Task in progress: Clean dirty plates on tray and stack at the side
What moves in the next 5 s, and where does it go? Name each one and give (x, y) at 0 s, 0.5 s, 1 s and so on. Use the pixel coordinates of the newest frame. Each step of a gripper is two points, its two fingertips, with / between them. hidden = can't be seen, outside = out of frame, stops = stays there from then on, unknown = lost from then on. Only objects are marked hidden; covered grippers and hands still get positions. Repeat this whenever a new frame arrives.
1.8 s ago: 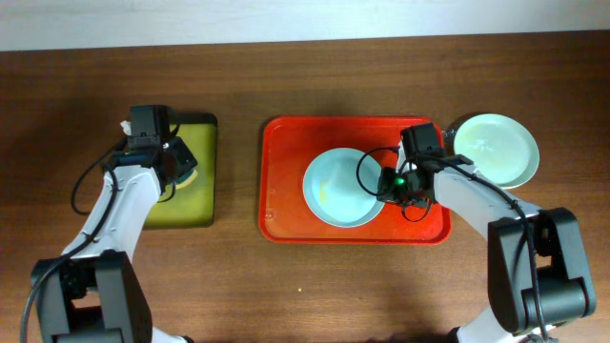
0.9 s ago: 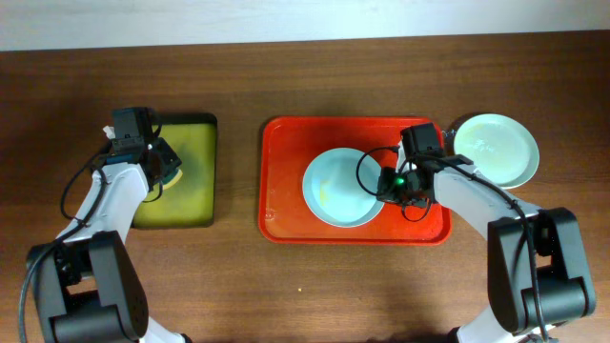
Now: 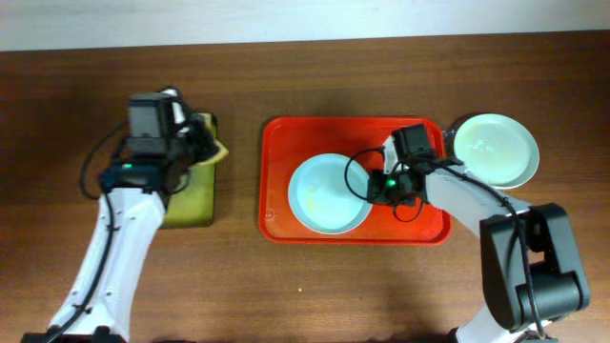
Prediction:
yellow and green sponge: (211, 151) (310, 202) (324, 213) (322, 205) (319, 189) (313, 185) (307, 191) (266, 181) (196, 169) (180, 180) (174, 177)
light blue plate: (330, 193) (326, 194) (326, 194) (326, 194) (324, 195) (323, 196) (323, 196) (323, 196) (323, 196) (331, 180) (352, 144)
robot's left gripper: (199, 133)/(199, 133) (315, 189)/(315, 189) (330, 201)/(330, 201) (325, 194)/(325, 194) (287, 184)/(287, 184) (319, 183)/(319, 183) (331, 194)/(331, 194) (286, 168)/(286, 168) (175, 149)/(175, 149) (157, 161)/(182, 146) (119, 131)/(164, 103)
robot's right gripper: (374, 193)/(374, 193) (368, 194)/(368, 194) (368, 194)/(368, 194) (368, 194)/(368, 194) (367, 195)/(367, 195) (367, 196)/(367, 196) (367, 196)/(367, 196) (367, 196)/(367, 196) (367, 196)/(367, 196) (369, 197)/(369, 197) (362, 114)/(363, 113)

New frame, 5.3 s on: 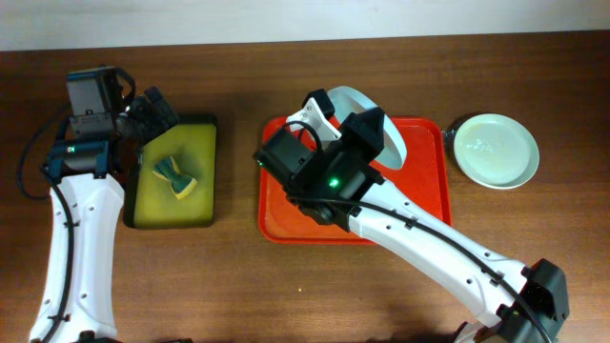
light blue plate: (366, 128) (390, 140) (495, 138) (501, 151) stops
robot's left gripper: (119, 131)/(164, 103) (119, 131)/(164, 103) (119, 131)/(164, 103) (119, 131)/(164, 103) (119, 131)/(164, 103) (119, 131)/(164, 104) (119, 131)/(164, 104) (119, 131)/(164, 104) (119, 131)/(164, 104) (116, 139)/(169, 120) (163, 195)/(221, 213)
robot's right gripper: (361, 110)/(361, 110) (391, 127)/(392, 127) (577, 145)/(577, 145) (551, 164)/(551, 164) (469, 132)/(528, 152) (395, 201)/(452, 204) (397, 216)/(447, 200) (424, 203)/(475, 201) stops

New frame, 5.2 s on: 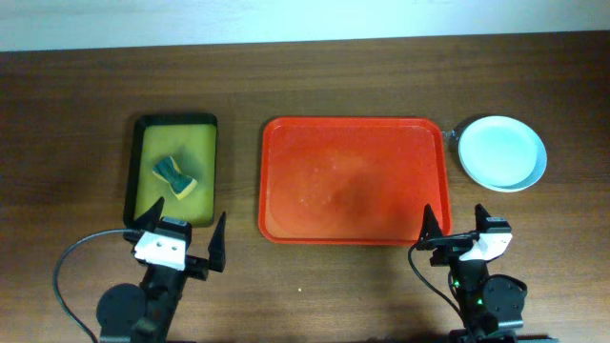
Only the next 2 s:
robot's left gripper: (165, 199)/(222, 214) (150, 219)/(200, 212) stops

